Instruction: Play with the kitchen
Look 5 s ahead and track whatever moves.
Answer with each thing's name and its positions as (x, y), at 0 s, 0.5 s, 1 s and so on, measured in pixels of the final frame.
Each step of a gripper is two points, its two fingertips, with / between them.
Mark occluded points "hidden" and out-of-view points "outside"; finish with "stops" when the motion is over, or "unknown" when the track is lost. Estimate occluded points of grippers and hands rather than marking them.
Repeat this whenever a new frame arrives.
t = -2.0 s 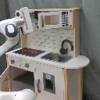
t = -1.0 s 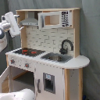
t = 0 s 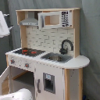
gripper: (9, 14)/(13, 24) (6, 16)/(9, 25) (4, 18)/(8, 28) (6, 20)/(9, 30) (9, 21)/(12, 32) (11, 20)/(14, 32) (17, 20)/(19, 32) (24, 22)/(26, 34) (29, 20)/(30, 33) (33, 19)/(35, 31) (36, 26)/(36, 26)

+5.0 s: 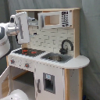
gripper: (36, 26)/(36, 26) (41, 25)/(41, 25) (45, 23)/(45, 23) (47, 21)/(47, 21) (48, 21)/(48, 21) (50, 21)/(50, 21) (52, 22)/(52, 22) (50, 22)/(50, 22) (48, 21)/(48, 21) (48, 22)/(48, 22) (48, 22)/(48, 22)

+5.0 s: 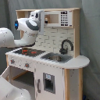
white toy microwave door: (55, 19) (55, 19) (56, 18) (57, 18) stops
gripper: (48, 22)/(48, 22) (48, 21)/(48, 21) (48, 21)/(48, 21) (48, 22)/(48, 22) (47, 20)/(47, 20) (43, 19)/(43, 19) (39, 18)/(39, 18) (36, 19)/(36, 19) (34, 15)/(37, 24) (32, 16)/(35, 25) (26, 21)/(29, 29)

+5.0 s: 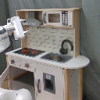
gripper: (26, 21)/(29, 29) (18, 25)/(21, 33) (10, 31)/(13, 38) (1, 38)/(5, 44) outside outside outside outside outside outside outside/(4, 62)

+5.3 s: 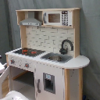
gripper: (2, 57)/(7, 62) (5, 56)/(11, 62) (7, 58)/(12, 64) (8, 58)/(14, 66) (10, 59)/(15, 67) (12, 60)/(17, 68) (14, 61)/(19, 69) (18, 61)/(22, 70) (22, 61)/(26, 70) (24, 61)/(28, 70) (26, 61)/(29, 70)

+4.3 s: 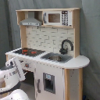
gripper: (24, 61)/(27, 70) (25, 61)/(28, 70) (26, 61)/(29, 69) (26, 61)/(30, 69) (28, 65)/(28, 65) stops

